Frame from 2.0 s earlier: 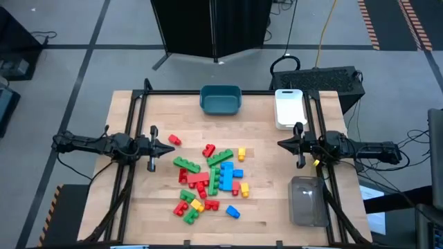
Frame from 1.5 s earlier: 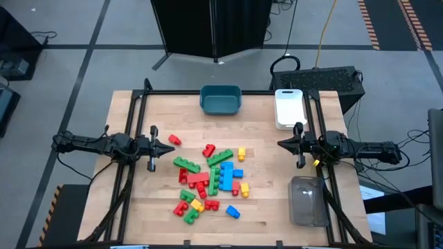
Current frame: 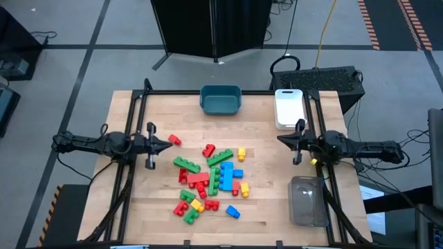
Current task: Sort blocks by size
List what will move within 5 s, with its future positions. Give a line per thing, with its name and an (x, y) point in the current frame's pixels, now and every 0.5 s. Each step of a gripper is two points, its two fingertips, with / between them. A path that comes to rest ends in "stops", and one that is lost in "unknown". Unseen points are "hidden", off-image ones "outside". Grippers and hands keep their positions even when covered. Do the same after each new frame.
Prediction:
robot's left gripper: (173, 144)/(173, 144) (173, 133)/(173, 133) (182, 127)/(183, 130) (195, 132)/(196, 136) (207, 133)/(208, 137) stops
robot's right gripper: (277, 138)/(277, 138) (269, 141)/(270, 136) (252, 143)/(254, 137) (245, 146)/(246, 142) (246, 157)/(247, 152) (243, 161)/(243, 152) (251, 162)/(251, 153) (250, 151)/(251, 143) (253, 150)/(254, 141) (260, 159)/(261, 151) (249, 157)/(249, 149)

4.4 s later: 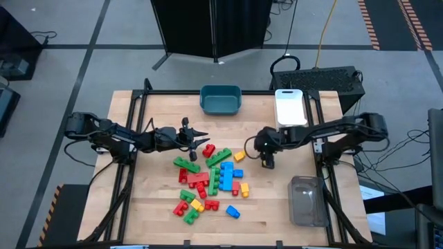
small yellow block: (240, 156) (240, 156) (240, 156) (239, 156) (244, 144) (251, 143) (258, 142) (263, 144) (265, 148) (267, 141) (270, 133)
robot's right gripper: (258, 157)/(259, 148) (251, 157)/(251, 149) (245, 157)/(244, 148) (243, 158)/(242, 152) (252, 145)/(252, 141) (264, 136)/(263, 133) (269, 139)/(268, 137) (267, 141)/(268, 138) (269, 155)/(269, 151) (267, 161)/(267, 158) (266, 149)/(266, 146)

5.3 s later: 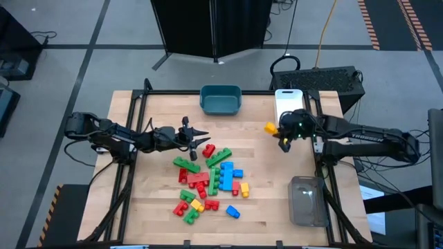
small yellow block: (271, 129) (285, 112) (288, 113) (285, 121) hidden hidden hidden hidden (284, 122) stops
robot's left gripper: (209, 133)/(210, 137) (209, 134)/(210, 137) (209, 134)/(210, 138) (209, 134)/(210, 138) (209, 135)/(210, 138) (207, 138)/(208, 142) (207, 140)/(208, 144) stops
robot's right gripper: (273, 134)/(275, 131) (289, 115)/(292, 113) (288, 117)/(293, 114) (283, 116)/(288, 112) (273, 126)/(277, 121) (262, 143)/(263, 136) (248, 159)/(248, 151) (245, 167)/(245, 159) (242, 173)/(242, 162) (240, 178)/(240, 167) (239, 175)/(239, 170)

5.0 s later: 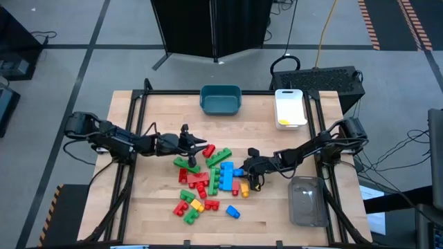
small blue block: (238, 173) (241, 163) (259, 141) (275, 120) hidden hidden hidden (296, 110) stops
robot's left gripper: (207, 142)/(208, 146) (207, 142)/(208, 145) (207, 145)/(208, 148) (205, 136)/(207, 139) (206, 131)/(207, 134) (207, 117)/(208, 121) (208, 117)/(209, 121) (210, 131)/(211, 134) (212, 141)/(212, 145) stops
robot's right gripper: (239, 176)/(239, 170) (243, 166)/(244, 161) (261, 145)/(262, 140) (274, 119)/(278, 116) (286, 112)/(291, 109) (284, 113)/(292, 108) (266, 113)/(270, 104) (254, 145)/(254, 136) (247, 176)/(247, 166) (246, 191)/(245, 177) (246, 198)/(244, 181)

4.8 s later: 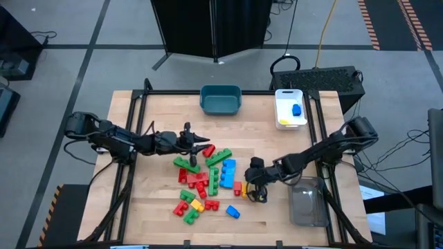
small yellow block: (245, 190) (246, 190) (251, 182) (260, 164) hidden hidden hidden (295, 118) hidden (295, 118) (295, 118)
robot's right gripper: (246, 194)/(245, 177) (246, 198)/(245, 182) (248, 191)/(248, 184) (256, 176)/(256, 171) (275, 135)/(278, 130) (288, 114)/(292, 111) (287, 112)/(291, 109) (286, 114)/(292, 109) (276, 120)/(281, 114) (254, 145)/(257, 137) (242, 168)/(242, 159)

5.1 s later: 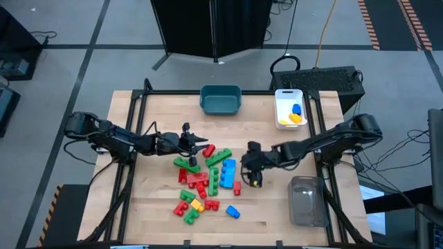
small red block: (237, 188) (237, 188) (237, 188) (238, 186) (243, 177) (261, 153) (273, 133) hidden (287, 109) (281, 109) (281, 109)
robot's left gripper: (209, 141)/(209, 144) (208, 140)/(209, 144) (208, 139)/(209, 143) (208, 139)/(209, 143) (208, 139)/(209, 143) (207, 137)/(209, 141) (207, 137)/(208, 140) (206, 137)/(207, 141) (206, 138)/(207, 142) (204, 138)/(206, 143) (189, 133)/(192, 144)
robot's right gripper: (240, 174)/(240, 163) (239, 190)/(237, 172) (237, 196)/(235, 178) (236, 192)/(235, 181) (240, 188)/(239, 177) (260, 158)/(262, 147) (276, 125)/(283, 116) (284, 114)/(292, 108) (282, 111)/(292, 105) (276, 109)/(287, 103) (264, 117)/(272, 108)

